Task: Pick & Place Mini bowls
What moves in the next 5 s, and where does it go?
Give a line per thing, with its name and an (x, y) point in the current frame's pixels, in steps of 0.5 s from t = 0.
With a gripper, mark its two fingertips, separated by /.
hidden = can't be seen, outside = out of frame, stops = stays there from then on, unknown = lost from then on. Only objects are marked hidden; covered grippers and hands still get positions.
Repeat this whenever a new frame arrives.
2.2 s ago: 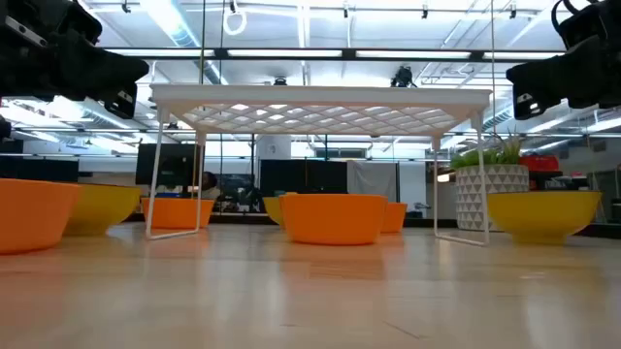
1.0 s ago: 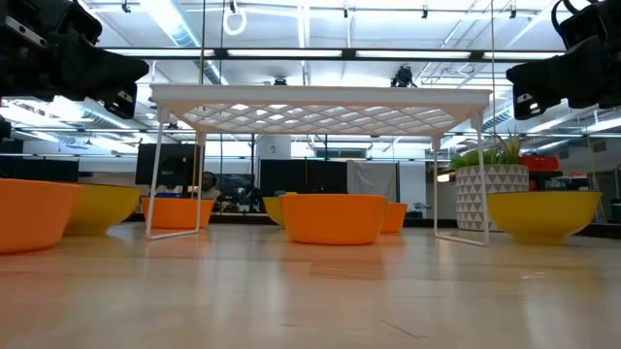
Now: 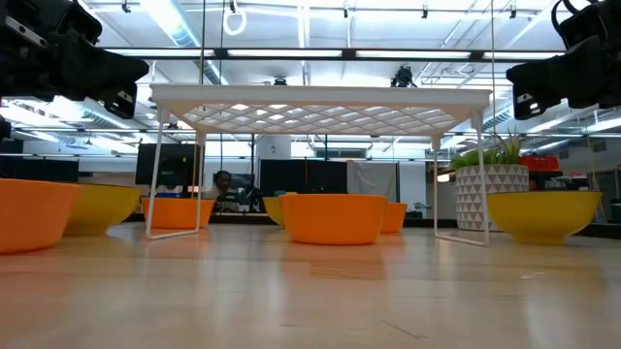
robot's right gripper: (512, 73)/(508, 76) (512, 73)/(508, 76) (512, 73)/(508, 76) (512, 73)/(508, 76) (512, 74)/(508, 76) (513, 35)/(508, 38) outside outside outside outside outside

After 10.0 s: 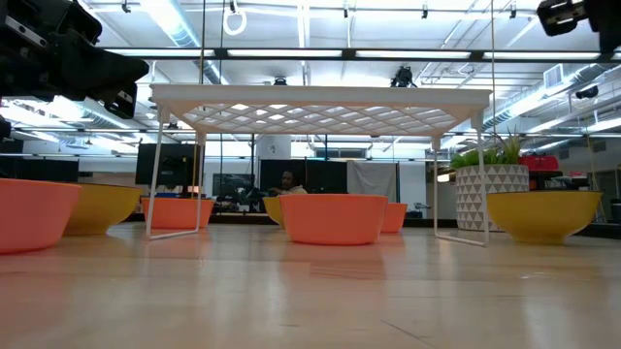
robot's right gripper: (608, 53)/(608, 53) (595, 99)/(595, 99) (596, 142)/(596, 142) (598, 151)/(598, 151) (612, 153)/(608, 153) outside/(599, 159) (614, 167)/(570, 168) (599, 154)/(556, 155) (597, 151)/(561, 156) (601, 155)/(565, 162) (600, 151)/(568, 159)

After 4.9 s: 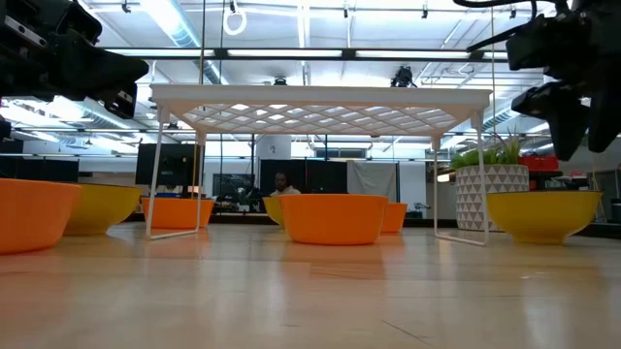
yellow mini bowl: (543, 216) (543, 216) (543, 216) (543, 216) (543, 216) (543, 216) (543, 216) (543, 216) (545, 216) (553, 214) (557, 203)
robot's right gripper: (595, 151)/(564, 159) (570, 134)/(542, 142) (517, 143)/(507, 147) (506, 153)/(497, 157) (504, 168)/(494, 173) (517, 184)/(502, 188) (526, 196)/(510, 200) (527, 204)/(515, 207) (522, 205)/(518, 206) (522, 202)/(522, 202) (518, 182)/(518, 182)

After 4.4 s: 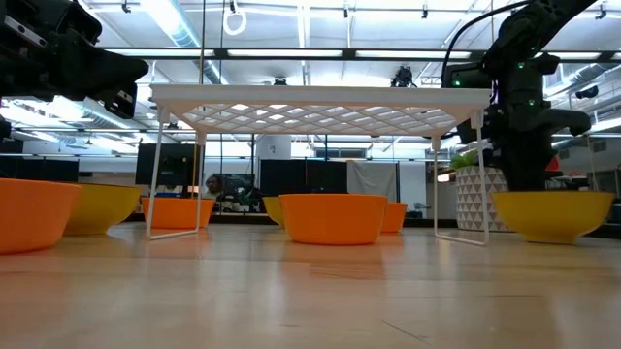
yellow mini bowl: (552, 216) (556, 205) (560, 194) (560, 172) (544, 108) (531, 57) hidden hidden hidden hidden (277, 2)
robot's right gripper: (521, 204)/(521, 204) (517, 183)/(517, 183) (526, 176)/(525, 176) (536, 151)/(536, 151) (537, 105)/(537, 105) (503, 48)/(503, 48) (450, 7)/(450, 7) outside outside outside (304, 24)/(304, 24)

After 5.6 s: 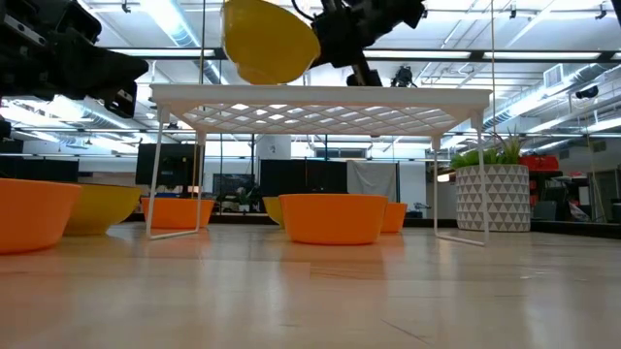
yellow mini bowl: (269, 42) (272, 58) (272, 62) (271, 64) (267, 63) (270, 66) (273, 69) (268, 74) stops
robot's right gripper: (302, 64)/(302, 64) (305, 78)/(305, 78) (305, 81)/(305, 81) (304, 82)/(304, 82) (300, 81)/(300, 81) (306, 86)/(306, 86) (306, 85)/(307, 86) (302, 79)/(306, 88) (301, 77)/(309, 92) (310, 42)/(319, 67) outside/(337, 12)

